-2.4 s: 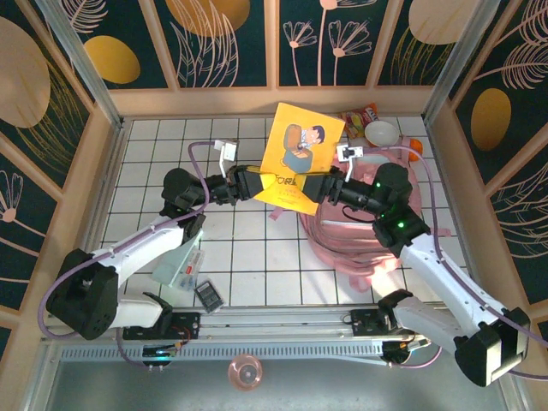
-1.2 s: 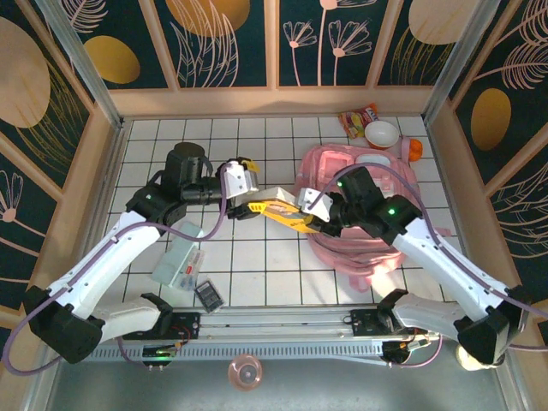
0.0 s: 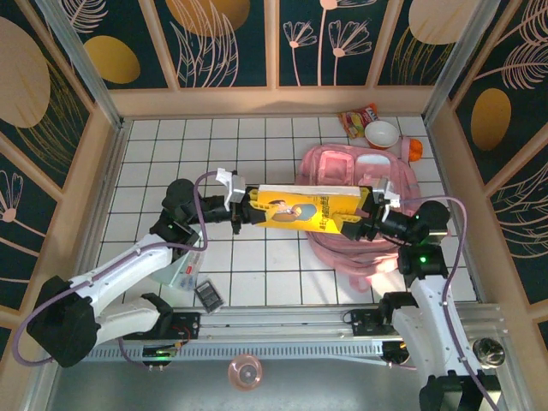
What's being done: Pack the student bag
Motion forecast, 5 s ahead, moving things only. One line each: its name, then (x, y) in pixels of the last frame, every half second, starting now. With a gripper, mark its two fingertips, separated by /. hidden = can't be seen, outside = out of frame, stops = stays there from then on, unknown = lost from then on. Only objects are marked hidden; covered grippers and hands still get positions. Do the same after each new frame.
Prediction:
yellow book: (307, 208) (341, 195) (375, 182) (401, 171) (394, 172) (381, 170) (370, 172) (352, 186) (308, 189) (291, 182) (288, 182)
pink backpack: (360, 211) (359, 211) (358, 211) (356, 211) (348, 213) (324, 212) (293, 204) (287, 196) stops
robot's left gripper: (277, 201)/(277, 204) (286, 181)/(288, 196) (317, 179)/(325, 209) (350, 213)/(348, 242) (348, 230)/(348, 238) (312, 239)/(313, 239) (284, 192)/(285, 192) (277, 165)/(277, 165) (282, 163)/(283, 163) (286, 162)/(286, 162) (281, 159)/(282, 159)
robot's right gripper: (334, 214)/(341, 195) (335, 203)/(335, 200) (399, 166)/(402, 168) (406, 178)/(409, 181) (405, 179)/(408, 181) (389, 174)/(392, 176) (387, 172)/(389, 175) (357, 199)/(359, 201) (316, 196)/(316, 199) (294, 181)/(295, 184) (302, 187)/(308, 202)

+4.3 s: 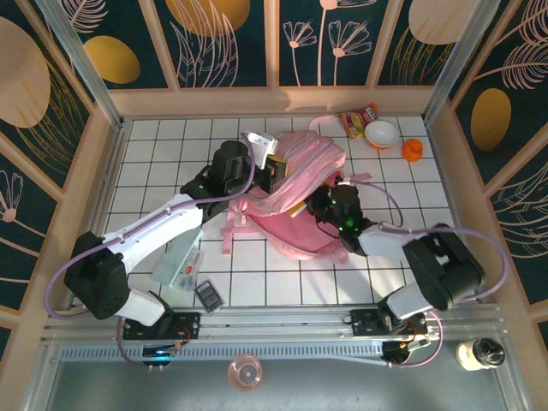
pink backpack: (288, 193) (286, 193) (284, 192) (280, 187) (279, 186) (278, 176) (278, 167) (278, 170) (278, 169) (274, 167) (272, 174)
robot's left gripper: (285, 162)/(285, 162) (283, 160)/(283, 160) (279, 160)/(279, 160) (270, 180)/(286, 194) (211, 183)/(231, 182) (207, 187)/(227, 186) (218, 193)/(235, 195) (228, 194)/(241, 197) (242, 192)/(242, 192) (255, 199)/(255, 199) (260, 205)/(260, 205)
robot's right gripper: (300, 188)/(301, 191) (294, 180)/(298, 192) (322, 189)/(330, 204) (332, 182)/(348, 186) (280, 245)/(290, 222) (289, 228)/(290, 227) (297, 180)/(298, 179) (298, 185)/(299, 184) (299, 184)/(299, 183) (288, 191)/(288, 190) (281, 197)/(294, 189)

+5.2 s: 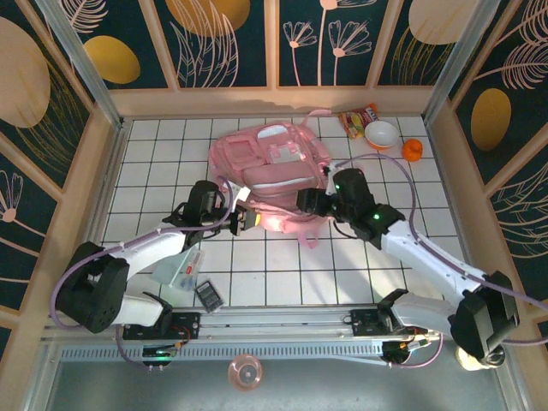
robot's left gripper: (258, 215)/(258, 215) (256, 227)/(256, 227) (278, 233)/(281, 236) (258, 197)/(273, 223) (249, 208)/(257, 229) (267, 198)/(267, 198) (273, 194)/(274, 194) stops
robot's right gripper: (299, 196)/(315, 197) (308, 220)/(315, 226) (299, 213)/(303, 217) (310, 203)/(321, 207) (308, 208)/(319, 210) (293, 213)/(304, 213) (283, 200)/(296, 199) (290, 195)/(294, 195) (289, 196)/(290, 196) (291, 200)/(291, 200) (284, 201)/(288, 201)

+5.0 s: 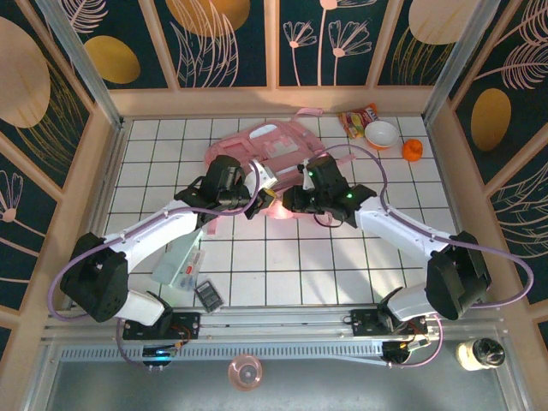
pink backpack: (271, 170) (269, 173) (267, 177) (265, 182) (261, 185) (258, 191) (255, 194) (253, 198) (255, 199) stops
robot's left gripper: (274, 195)/(275, 195) (271, 196)/(271, 196) (258, 201)/(262, 211) (275, 206)/(279, 221) (267, 213)/(267, 214) (266, 198)/(273, 223) (279, 217)/(279, 218) (269, 219)/(269, 220) (275, 223)/(276, 223) (280, 218)/(280, 219) (281, 213)/(281, 214)
robot's right gripper: (284, 201)/(288, 201) (288, 202)/(288, 202) (302, 212)/(302, 212) (293, 221)/(293, 221) (311, 211)/(311, 211) (294, 224)/(294, 224) (291, 220)/(291, 220) (307, 207)/(309, 207) (287, 228)/(294, 223) (284, 228)/(292, 225) (293, 218)/(293, 218)

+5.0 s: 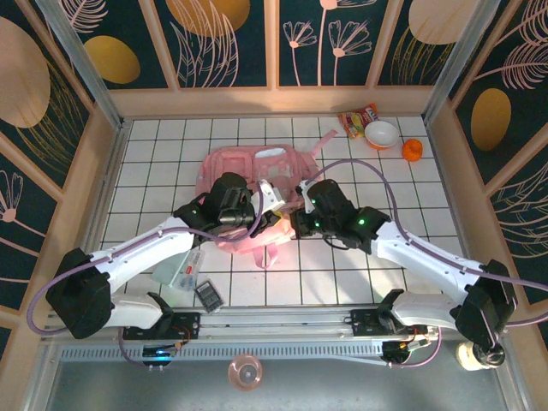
pink backpack: (257, 199) (261, 200) (258, 203) (258, 212) (262, 215) (267, 211) (272, 206) (272, 205) (273, 206) (273, 209) (272, 213)
robot's left gripper: (281, 213)/(281, 214) (281, 215)/(282, 216) (278, 218)/(278, 219) (276, 189)/(286, 215) (220, 206)/(243, 210) (240, 190)/(262, 192) (249, 181)/(265, 203) (267, 212)/(269, 237) (274, 219)/(274, 220) (265, 206)/(265, 206) (267, 209)/(267, 210)
robot's right gripper: (294, 217)/(294, 217) (318, 210)/(318, 210) (321, 199)/(321, 199) (338, 178)/(353, 180) (306, 222)/(318, 226) (311, 218)/(323, 225) (324, 204)/(337, 207) (322, 204)/(334, 207) (325, 200)/(339, 201) (328, 191)/(348, 184) (322, 195)/(335, 180)

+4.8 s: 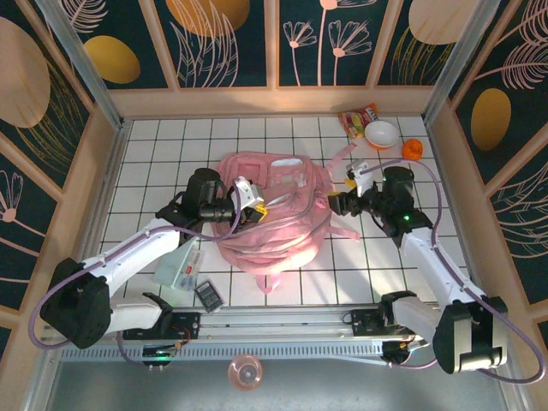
pink backpack: (272, 212) (271, 213) (271, 214) (270, 215) (269, 215) (268, 215) (268, 214) (269, 213) (267, 212) (262, 214) (259, 217)
robot's left gripper: (267, 208)/(267, 209) (267, 209)/(267, 209) (268, 208)/(268, 209) (267, 208)/(267, 208) (268, 208)/(268, 208) (268, 208)/(268, 208) (267, 208)/(267, 208) (269, 203)/(269, 204) (268, 203)/(268, 203) (263, 215)/(263, 215) (256, 222)/(256, 222)
robot's right gripper: (328, 194)/(344, 182) (318, 196)/(327, 180) (310, 202)/(316, 187) (309, 220)/(314, 204) (316, 213)/(323, 196) (306, 200)/(312, 185) (304, 219)/(309, 204) (312, 211)/(320, 196) (304, 200)/(309, 186) (313, 227)/(317, 211) (312, 213)/(317, 197)

